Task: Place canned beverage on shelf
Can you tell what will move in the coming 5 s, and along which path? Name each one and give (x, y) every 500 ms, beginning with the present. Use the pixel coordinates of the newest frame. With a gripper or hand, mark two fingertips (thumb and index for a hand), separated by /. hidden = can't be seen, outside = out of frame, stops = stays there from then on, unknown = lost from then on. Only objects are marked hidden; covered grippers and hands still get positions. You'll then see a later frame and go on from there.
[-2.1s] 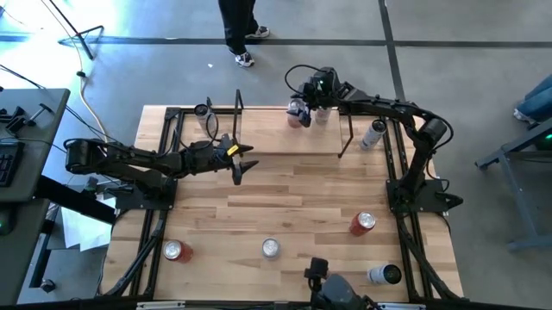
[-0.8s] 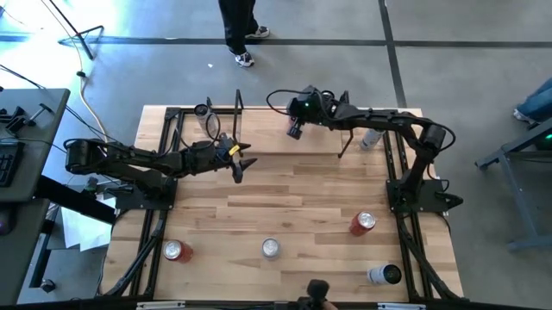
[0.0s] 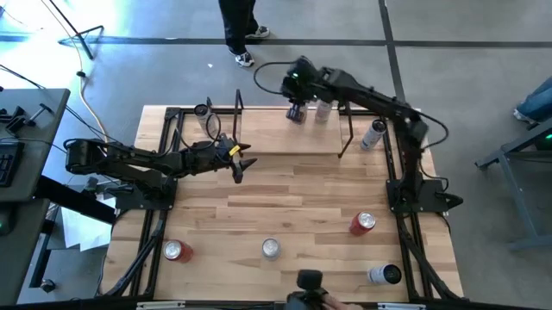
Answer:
human hand: (323, 306)/(324, 295) (314, 292)/(316, 279) (323, 287)/(325, 275) (324, 285)/(328, 273) (320, 300)/(321, 290) outside outside outside outside outside outside
robot's left gripper: (251, 146)/(257, 159) (250, 147)/(256, 160) (250, 147)/(256, 159) (250, 147)/(256, 160) (250, 148)/(256, 161) (252, 151)/(257, 164) (256, 161)/(258, 168) (257, 168)/(257, 169) (259, 165)/(259, 165) (259, 194)/(259, 194) (256, 200)/(256, 200)
robot's right gripper: (289, 98)/(289, 98) (286, 101)/(286, 101) (293, 98)/(293, 98) (295, 96)/(295, 96) (284, 98)/(284, 98) (283, 128)/(283, 128) (298, 160)/(298, 160) (300, 157)/(300, 157) (300, 143)/(300, 143) (300, 168)/(300, 168) (313, 175)/(313, 173)

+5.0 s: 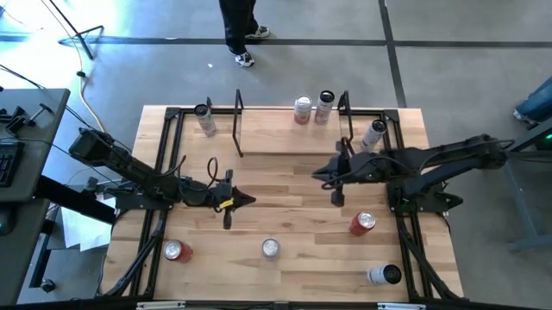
red soda can: (362, 224) (362, 224) (362, 224) (362, 224) hidden hidden hidden hidden hidden hidden (344, 214)
robot's left gripper: (256, 200)/(256, 200) (256, 200)/(256, 200) (254, 203)/(254, 203) (254, 203)/(254, 203) (254, 204)/(254, 204) (254, 204)/(254, 204) (253, 208)/(253, 208) (251, 212)/(251, 212) (250, 214)/(250, 214) (252, 212)/(252, 212) (247, 202)/(247, 202)
robot's right gripper: (313, 175)/(313, 173) (328, 170)/(331, 159) (345, 201)/(349, 190) (360, 221)/(371, 209) (366, 227)/(368, 209) (367, 230)/(367, 211) (373, 226)/(374, 208) (366, 225)/(369, 208) (364, 225)/(366, 207) (360, 224)/(362, 207) (345, 214)/(347, 199)

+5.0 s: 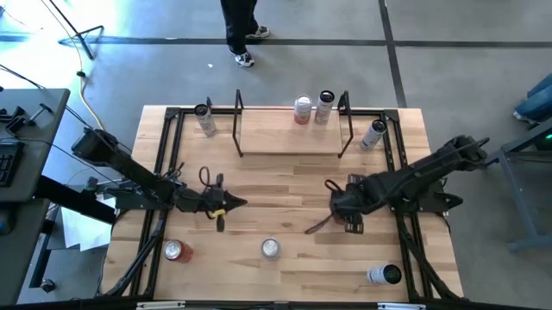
red soda can: (344, 214) (308, 185) (289, 143) (282, 125) (282, 124) (282, 123) (282, 123) hidden (282, 121) stops
robot's left gripper: (247, 202)/(247, 202) (239, 184)/(239, 184) (236, 180)/(236, 180) (237, 174)/(237, 174) (238, 175)/(238, 175) (238, 176)/(238, 176) (238, 176)/(238, 176) (238, 173)/(238, 173) (237, 165)/(237, 165) stops
robot's right gripper: (345, 214)/(347, 199) (314, 186)/(316, 171) (283, 135)/(285, 121) (287, 122)/(289, 109) (284, 126)/(286, 110) (283, 120)/(285, 103) (281, 127)/(280, 124) (276, 141)/(276, 141) (280, 130)/(280, 130) (279, 123)/(279, 123) (288, 128)/(288, 128)

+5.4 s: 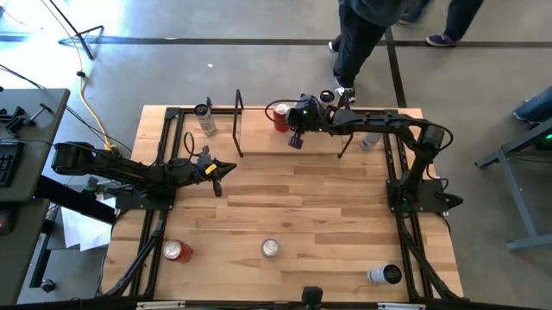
robot's right gripper: (286, 122)/(286, 122) (285, 121)/(285, 121) (288, 120)/(288, 120) (291, 122)/(291, 122) (284, 124)/(284, 124) (278, 121)/(278, 121) (276, 118)/(276, 118) (286, 123)/(286, 123) (289, 117)/(289, 117) (282, 125)/(282, 125) (275, 116)/(275, 116)

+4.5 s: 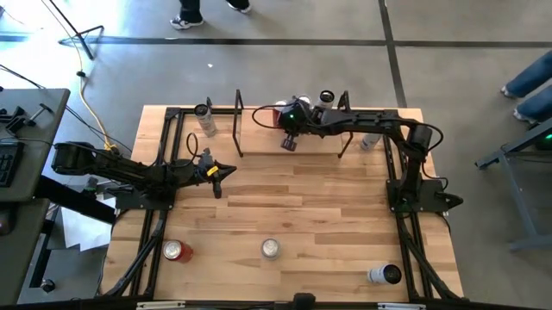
robot's right gripper: (282, 125)/(282, 125) (275, 116)/(275, 116) (275, 122)/(275, 122) (276, 115)/(276, 115) (270, 115)/(270, 115) (254, 136)/(254, 136) (266, 154)/(266, 154) (328, 144)/(328, 144) (371, 124)/(372, 122) (375, 130)/(381, 118) (377, 131)/(382, 119)

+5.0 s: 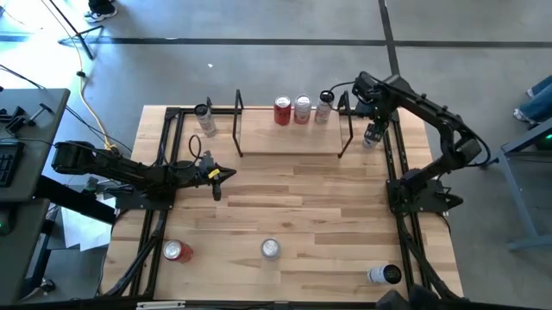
robot's right gripper: (377, 131)/(382, 119) (377, 130)/(382, 120) (378, 134)/(382, 127) (370, 137)/(373, 130) (369, 140)/(374, 130) (374, 137)/(381, 124) (370, 136)/(376, 124) (369, 136)/(377, 125) (369, 136)/(377, 125) (374, 141)/(381, 130) (375, 120)/(376, 119)

